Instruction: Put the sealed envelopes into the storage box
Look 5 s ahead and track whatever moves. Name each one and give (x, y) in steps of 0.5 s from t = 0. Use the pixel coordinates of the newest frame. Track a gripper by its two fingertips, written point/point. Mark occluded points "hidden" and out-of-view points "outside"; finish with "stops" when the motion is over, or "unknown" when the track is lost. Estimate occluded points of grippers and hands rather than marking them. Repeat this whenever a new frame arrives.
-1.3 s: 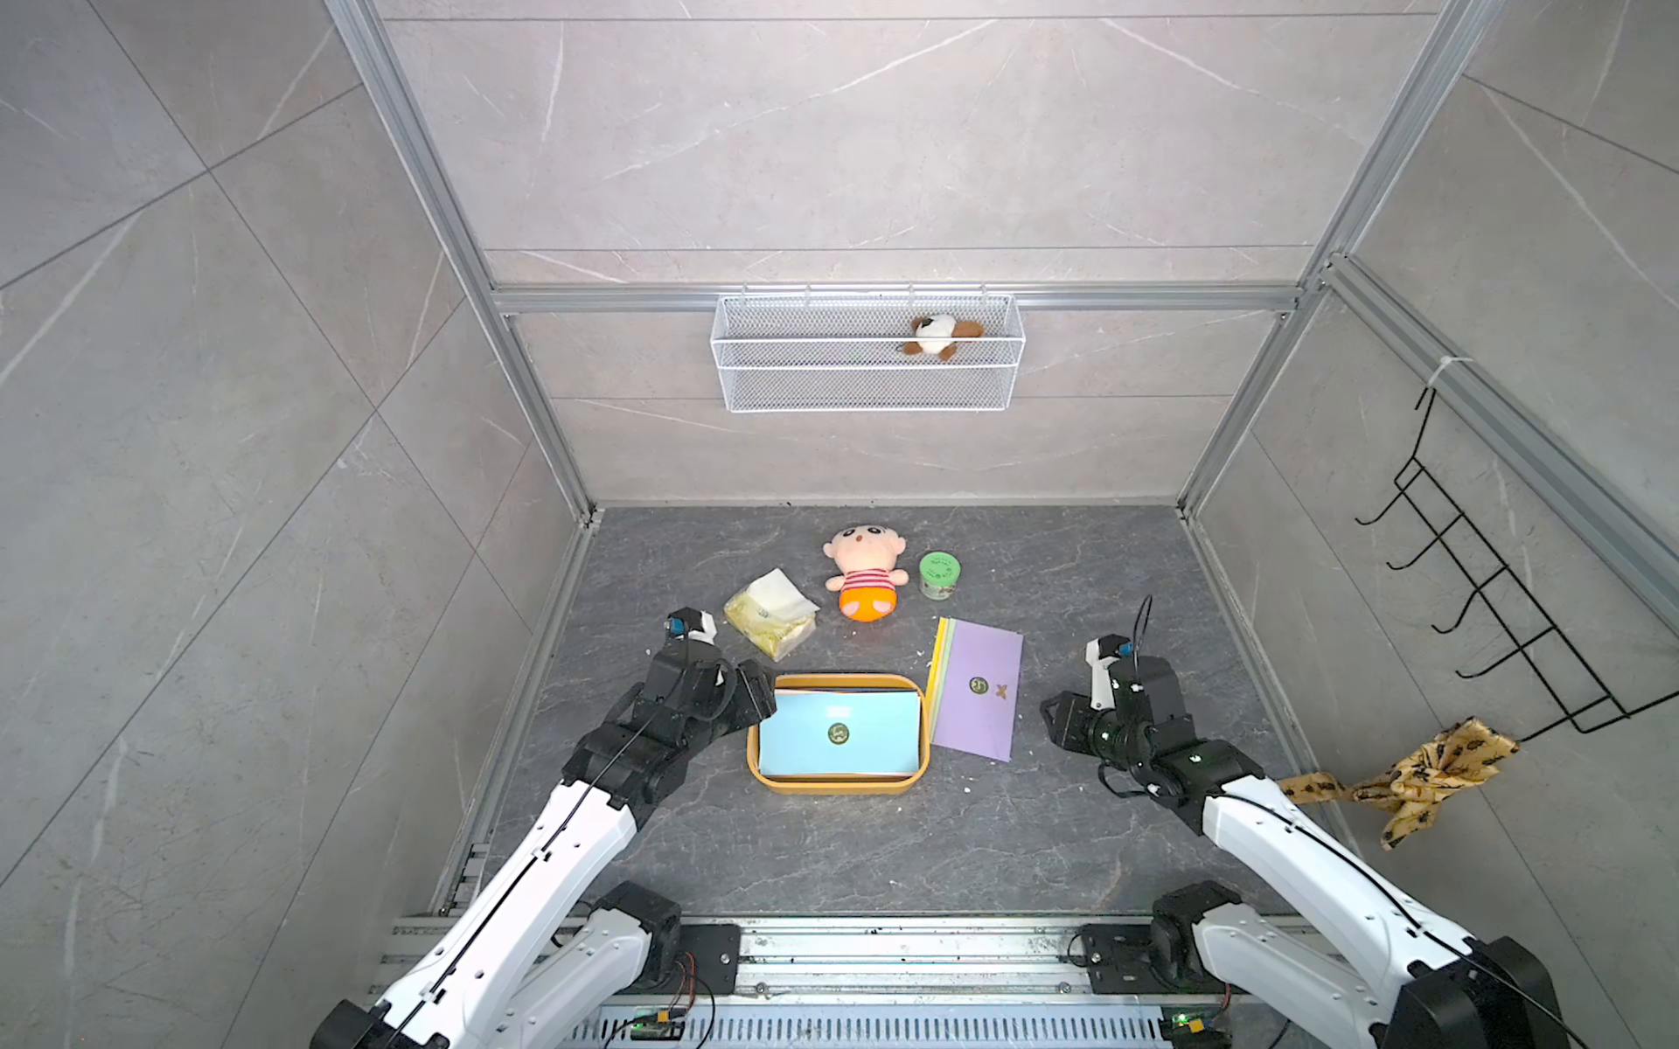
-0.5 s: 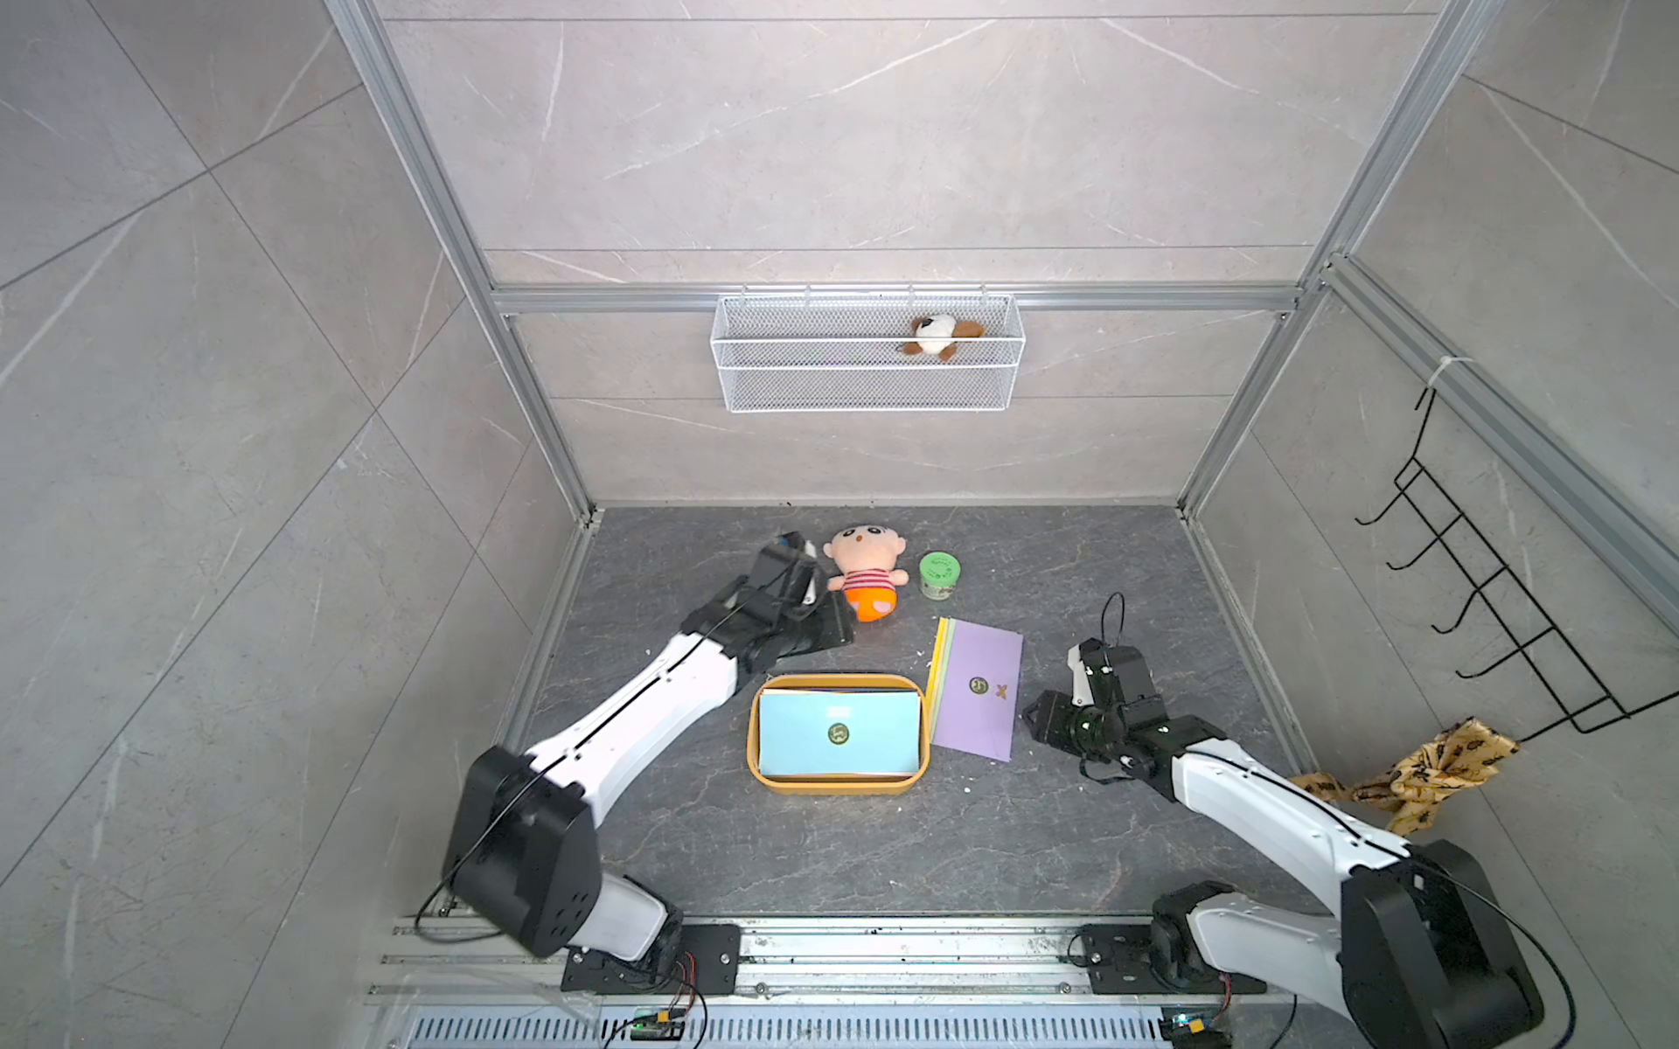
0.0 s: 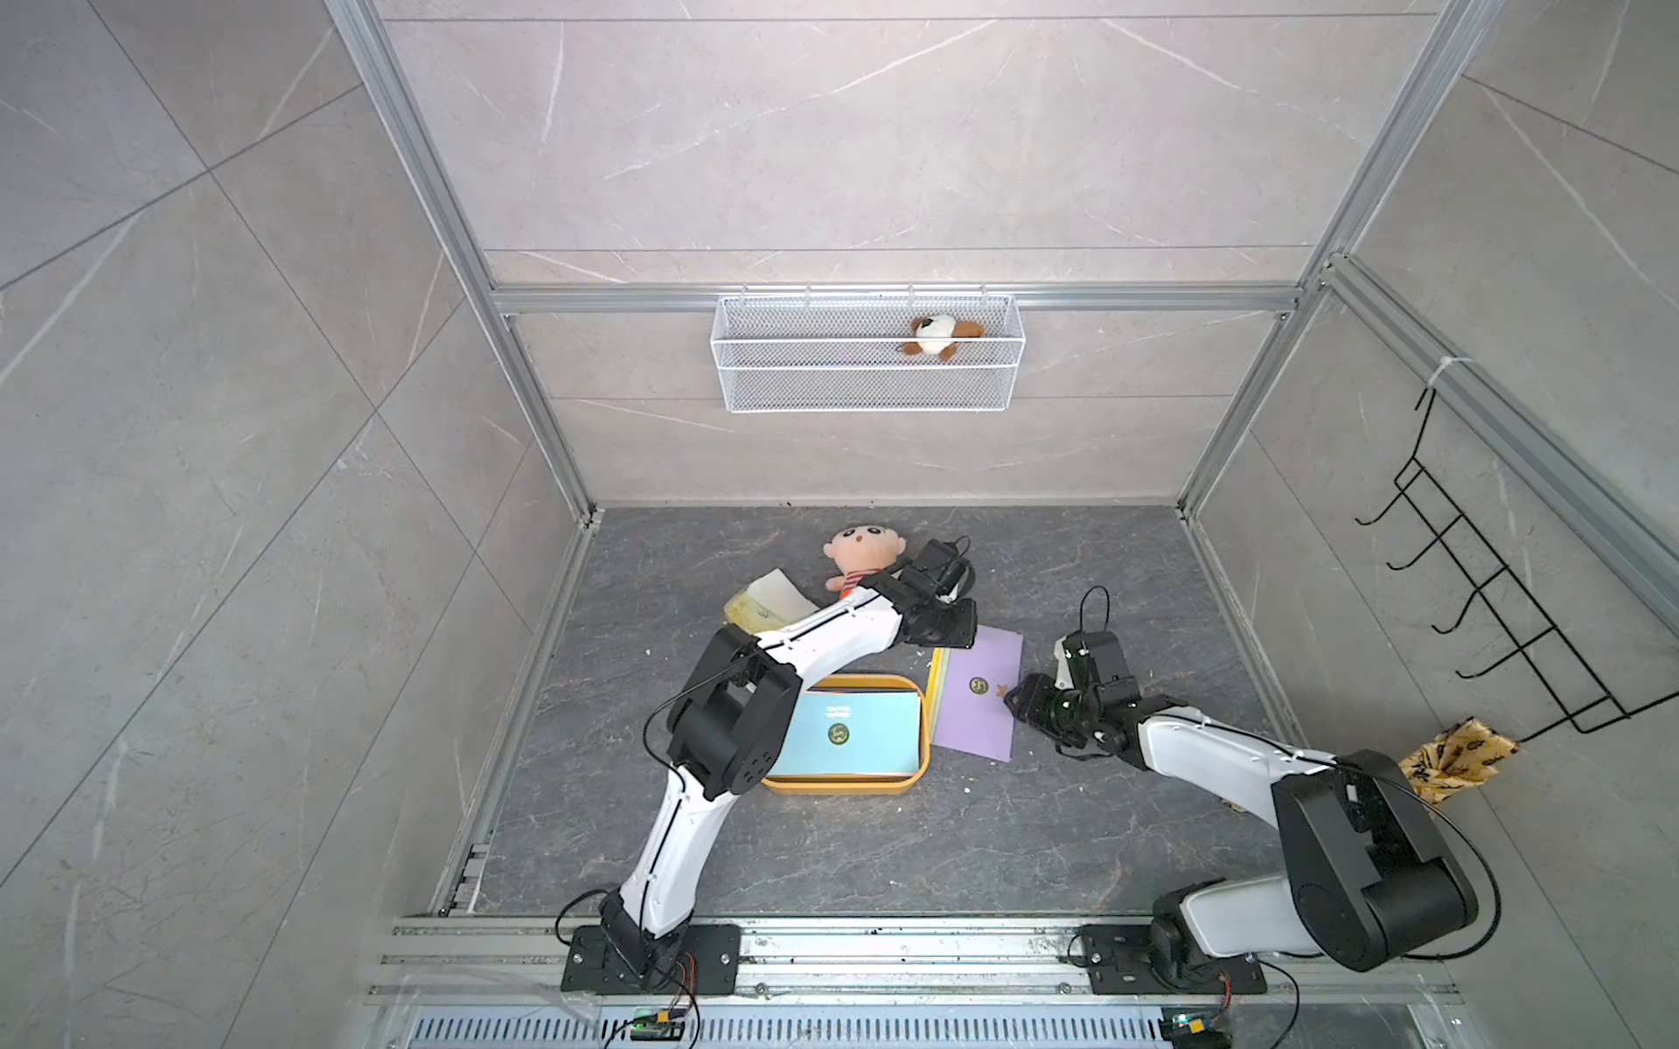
purple envelope: (979, 690) (978, 685) (977, 681) (976, 677) (980, 656) (951, 626) (886, 658) (846, 707) (839, 730) stops
left gripper: (971, 645)/(973, 619) (970, 654)/(972, 631) (969, 663)/(972, 643) (968, 671)/(971, 656) (976, 651)/(976, 626) (876, 650)/(876, 618) (761, 687)/(751, 651) (725, 711)/(707, 673) (721, 713)/(703, 674) (721, 713)/(703, 674) (791, 689)/(786, 654)
right gripper: (1010, 690)/(1013, 713) (1005, 686)/(1007, 705) (1000, 683)/(1002, 696) (994, 679)/(997, 687) (998, 660)/(1001, 668) (976, 633)/(979, 640) (913, 654)/(916, 661) (869, 692)/(872, 700) (862, 712)/(865, 719) (854, 723)/(861, 726) (932, 689)/(949, 714)

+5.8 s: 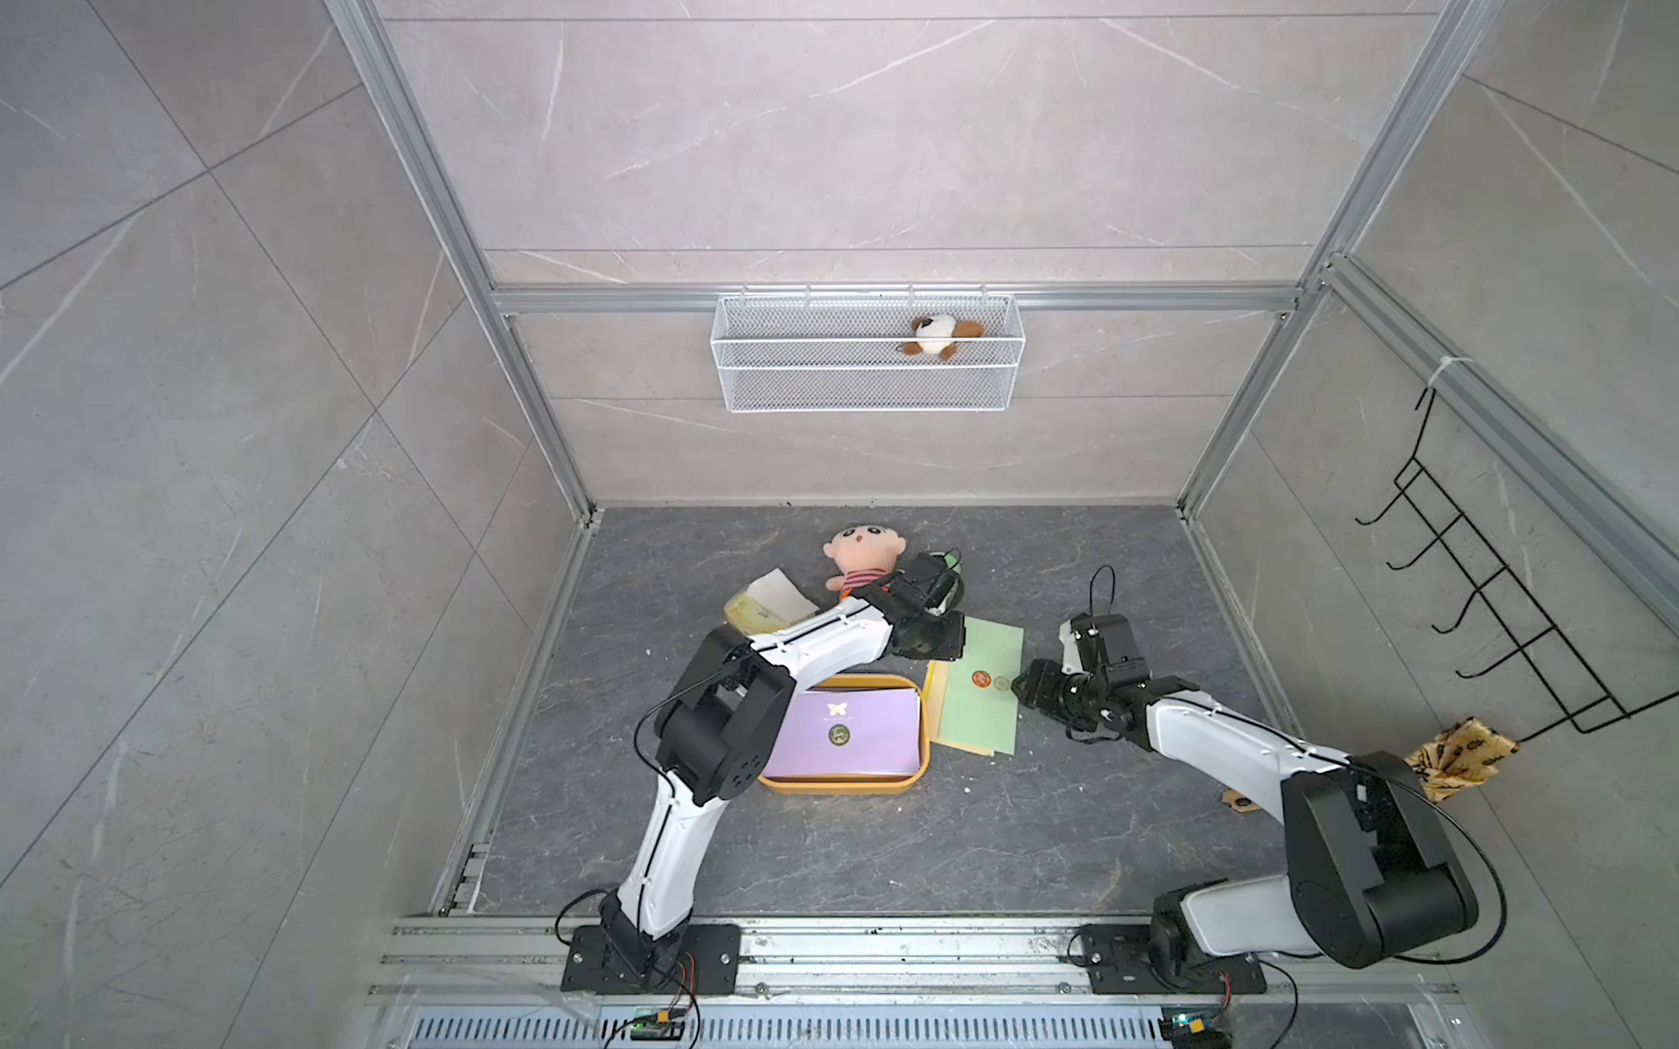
light green envelope: (979, 687) (980, 686) (980, 683) (983, 660) (992, 624) (895, 608) (863, 664) (834, 719) (839, 742) stops
left gripper: (958, 658)/(960, 629) (956, 670)/(962, 641) (958, 671)/(963, 643) (959, 659)/(963, 629) (960, 637)/(963, 606) (774, 674)/(769, 637) (743, 700)/(730, 662) (716, 716)/(698, 677) (716, 716)/(698, 677) (726, 713)/(710, 673) (808, 680)/(801, 643)
right gripper: (1015, 682)/(1023, 705) (1003, 682)/(1016, 701) (992, 675)/(1002, 687) (994, 655)/(998, 663) (1002, 627)/(1005, 635) (913, 611)/(916, 619) (877, 661)/(881, 667) (845, 708)/(850, 713) (847, 721)/(853, 726) (867, 678)/(889, 693) (939, 668)/(956, 690)

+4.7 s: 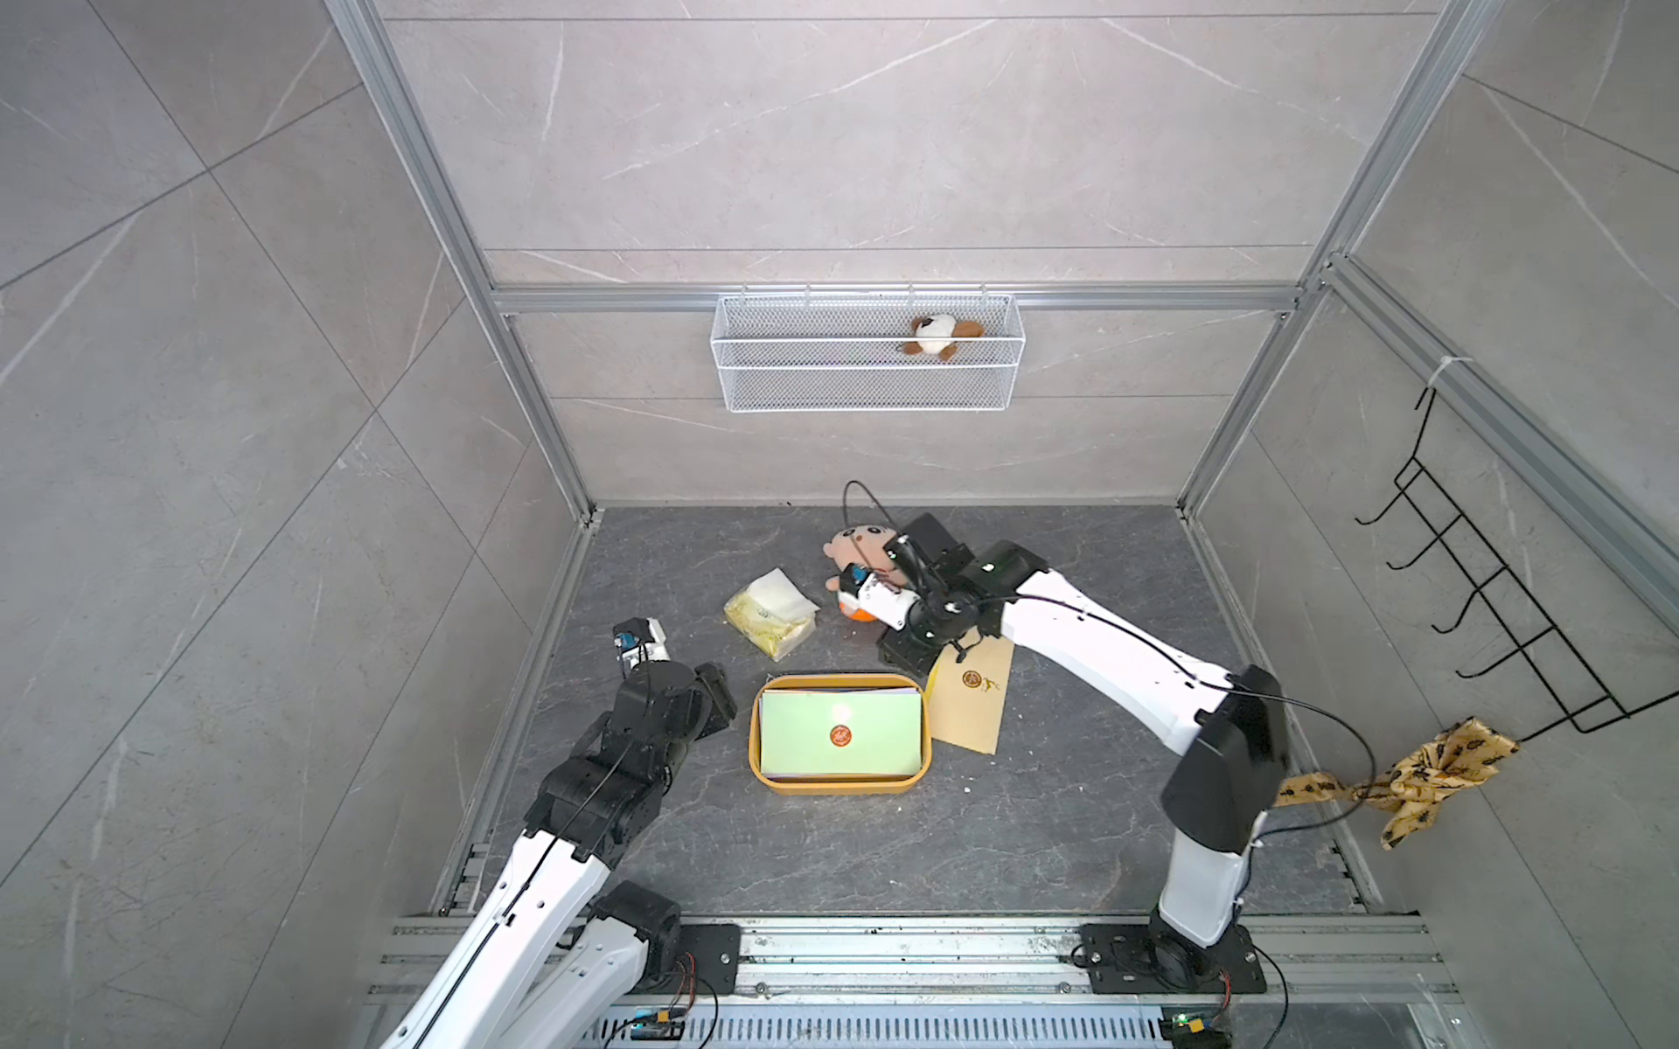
tan envelope: (971, 684) (971, 684) (971, 684) (971, 684) (969, 682) (965, 677) (966, 667) (974, 650) (966, 638) (890, 665) (843, 689)
left gripper: (732, 711)/(719, 671) (858, 659)/(855, 624) (955, 658)/(958, 627) (952, 665)/(956, 635) (950, 669)/(955, 640) (950, 669)/(955, 640) (951, 661)/(955, 632) (955, 643)/(957, 612) (922, 631)/(920, 596) (799, 692)/(783, 651) (727, 731)/(704, 687)
right gripper: (884, 650)/(910, 671) (975, 679)/(987, 702) (994, 684)/(1005, 708) (988, 684)/(1001, 705) (983, 683)/(997, 699) (980, 679)/(990, 690) (982, 670)/(989, 678) (991, 655)/(996, 662) (987, 639)/(990, 649) (913, 659)/(917, 668) (870, 669)/(879, 678)

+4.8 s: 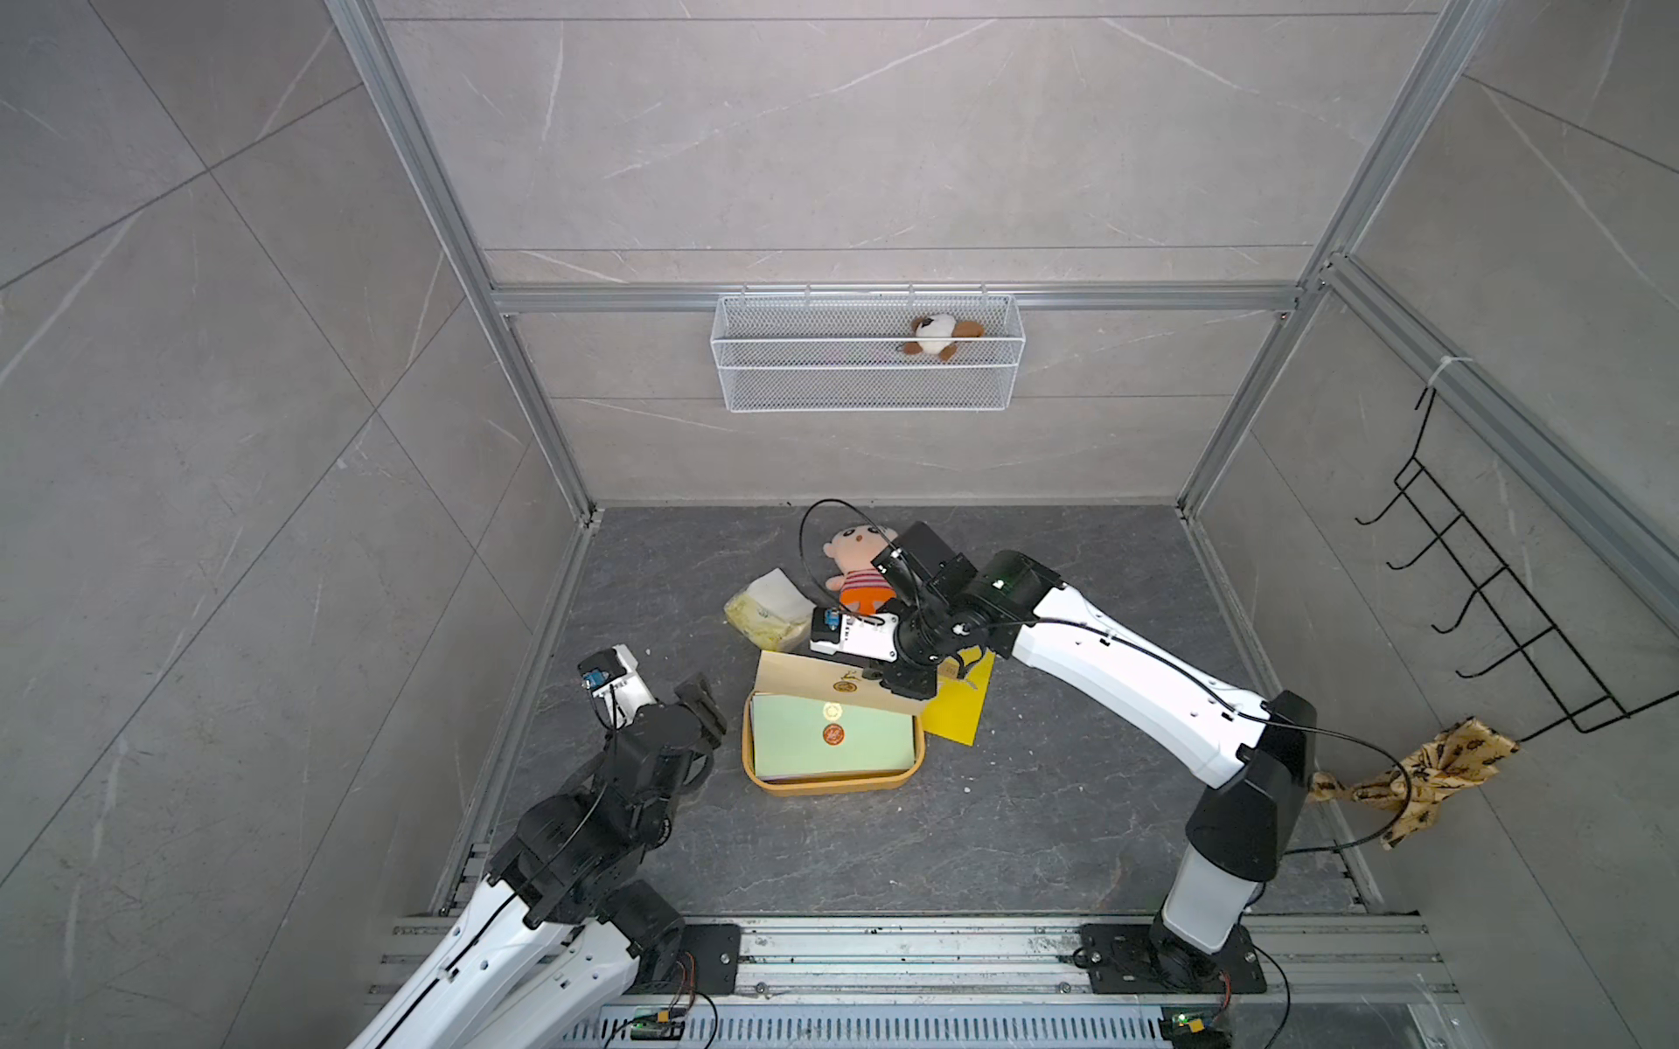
tan envelope: (845, 682) (841, 701) (837, 720) stops
left gripper: (724, 729)/(700, 684) (730, 733)/(711, 691) (736, 737)/(721, 697) (797, 702)/(790, 665) (897, 657)/(898, 624) (927, 660)/(932, 630) stops
right gripper: (868, 671)/(874, 679) (872, 664)/(887, 677) (876, 657)/(900, 675) (925, 661)/(945, 687) (993, 667)/(999, 696) (994, 666)/(1003, 691) (976, 666)/(997, 689) (972, 659)/(994, 684) (976, 661)/(997, 686) stops

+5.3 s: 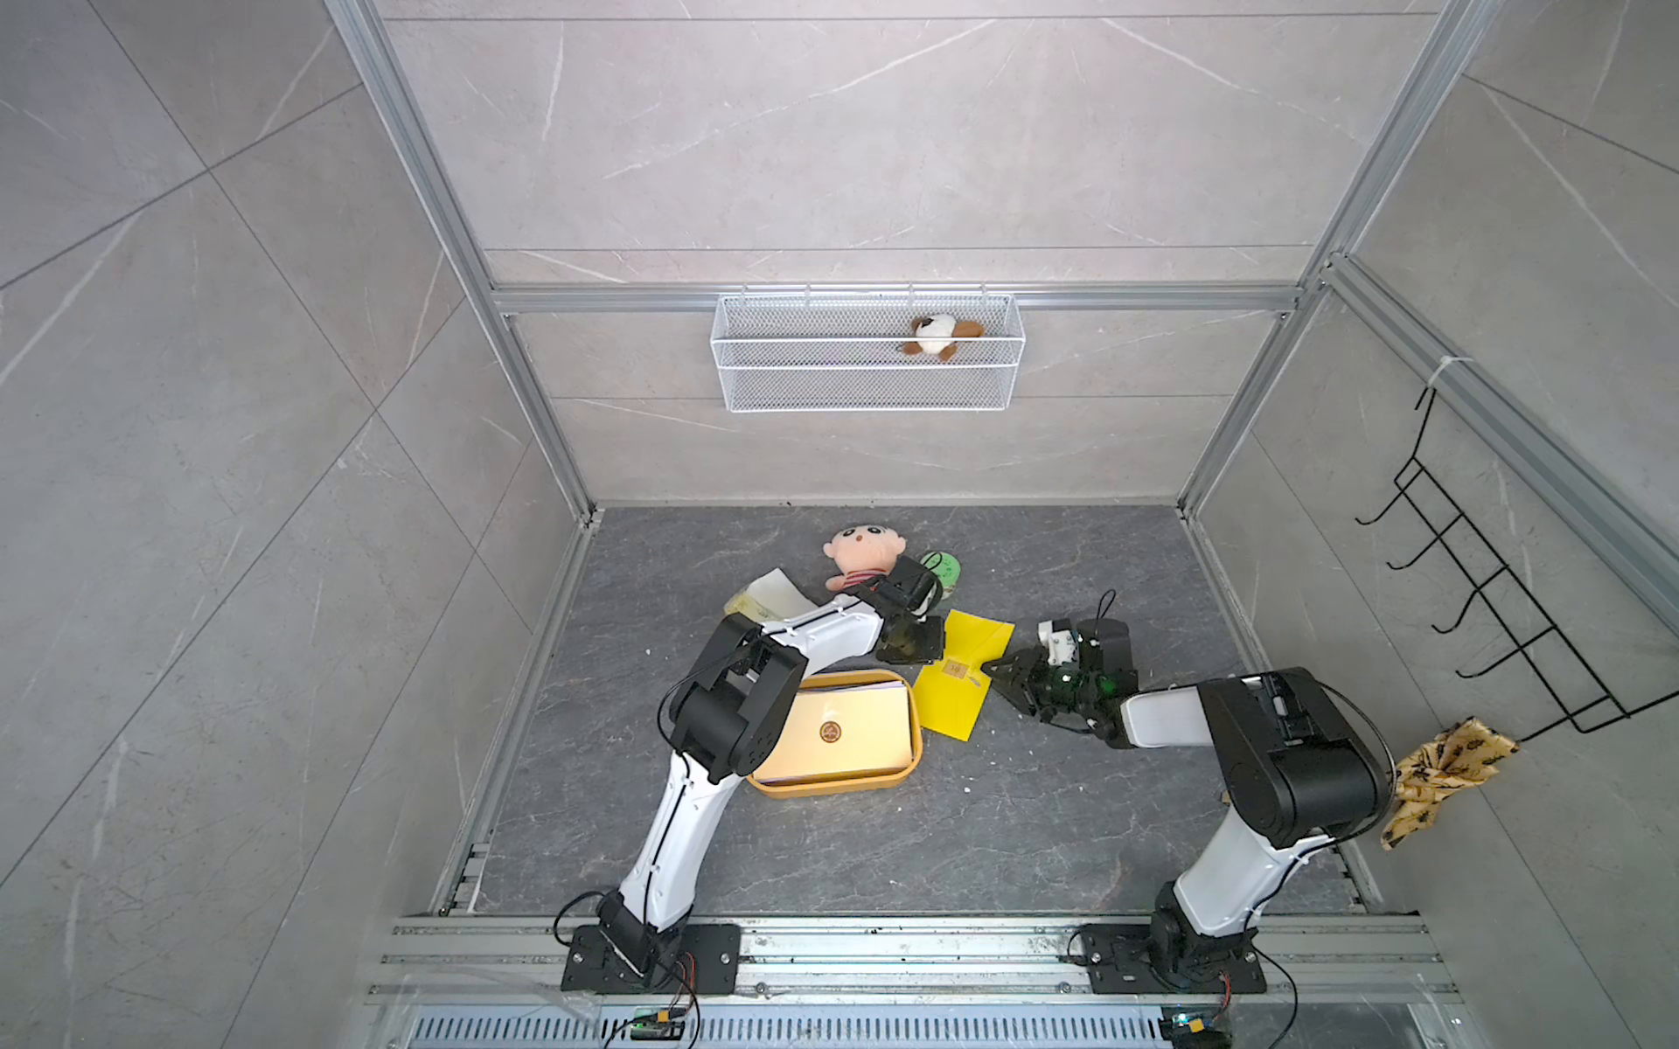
yellow envelope: (960, 674) (963, 673) (969, 668) (977, 646) (939, 619) (870, 673) (832, 716) (829, 745) stops
left gripper: (939, 661)/(944, 635) (941, 661)/(946, 635) (941, 661)/(946, 634) (929, 661)/(931, 628) (866, 657)/(863, 620) (763, 692)/(747, 650) (698, 716)/(674, 671) stops
right gripper: (981, 666)/(994, 682) (981, 665)/(991, 676) (985, 660)/(993, 668) (995, 639)/(1001, 647) (954, 614)/(959, 622) (881, 670)/(886, 676) (837, 713)/(842, 719) (829, 726)/(837, 732) (819, 726)/(850, 732) (847, 679)/(874, 693) (870, 692)/(888, 703)

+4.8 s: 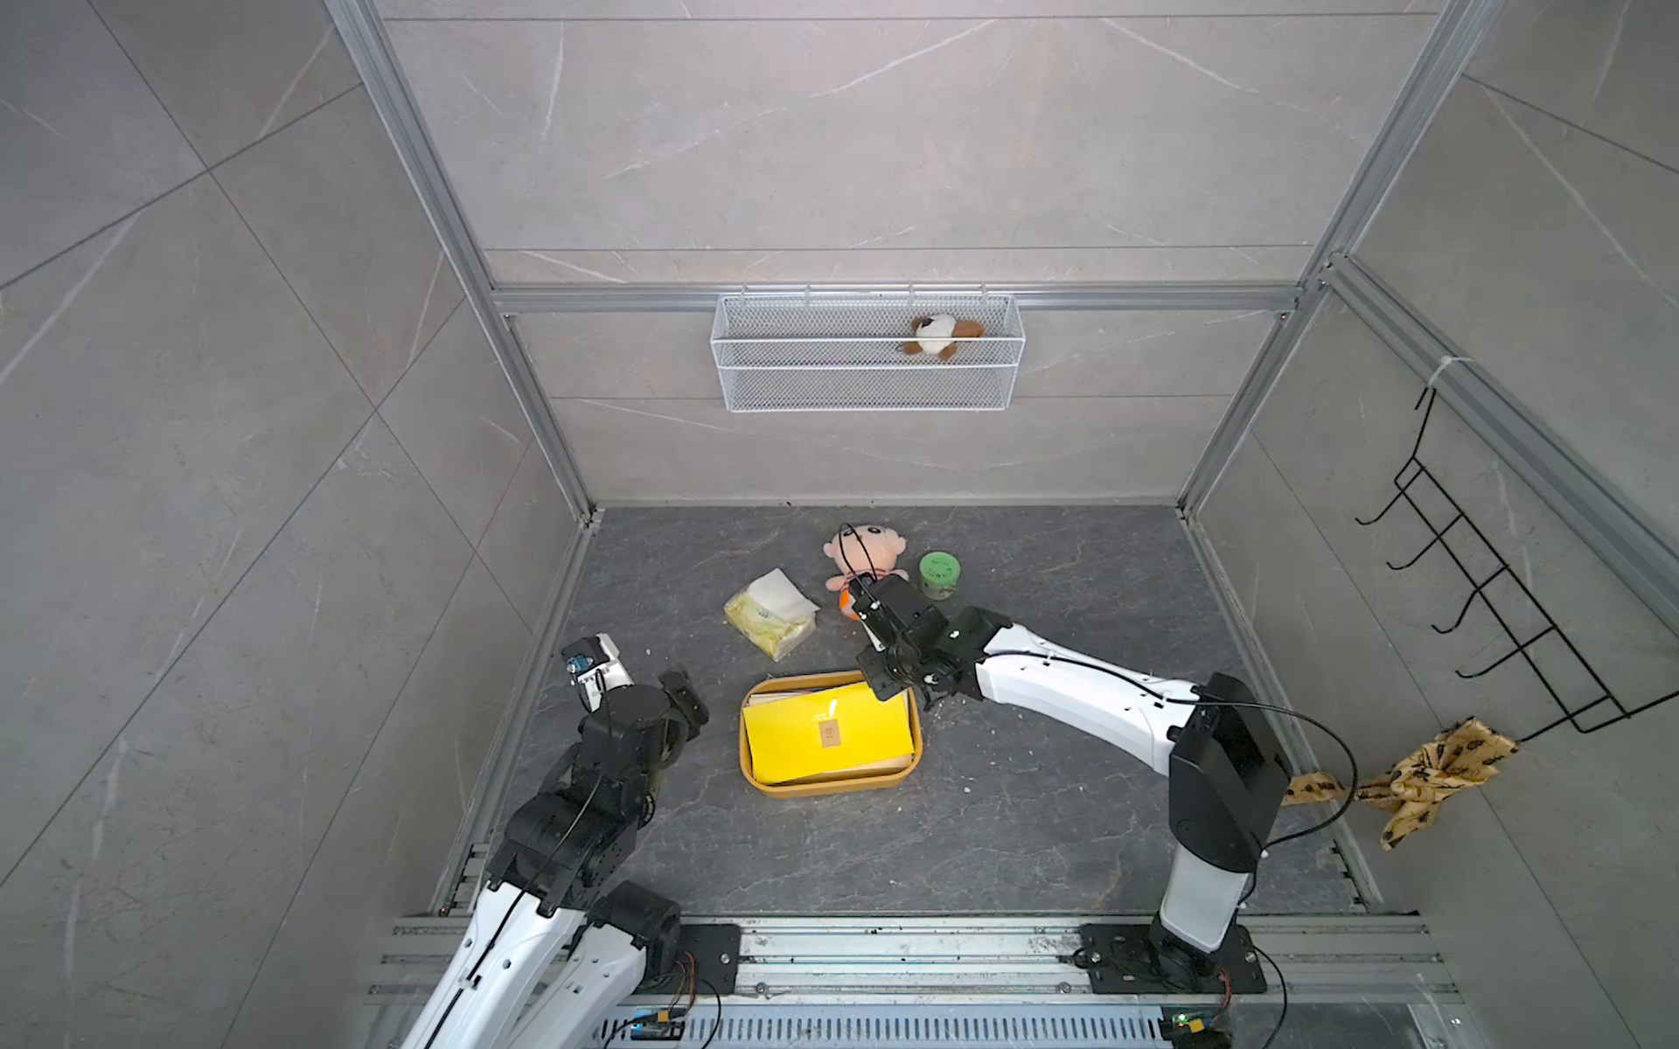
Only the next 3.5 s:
right gripper: (871, 687)/(889, 698) (869, 700)/(886, 711) (869, 706)/(885, 718) (915, 685)/(929, 711) (995, 657)/(1004, 700) (1030, 653)/(1033, 694) (1065, 650)/(1063, 688) (1086, 648)/(1081, 684)

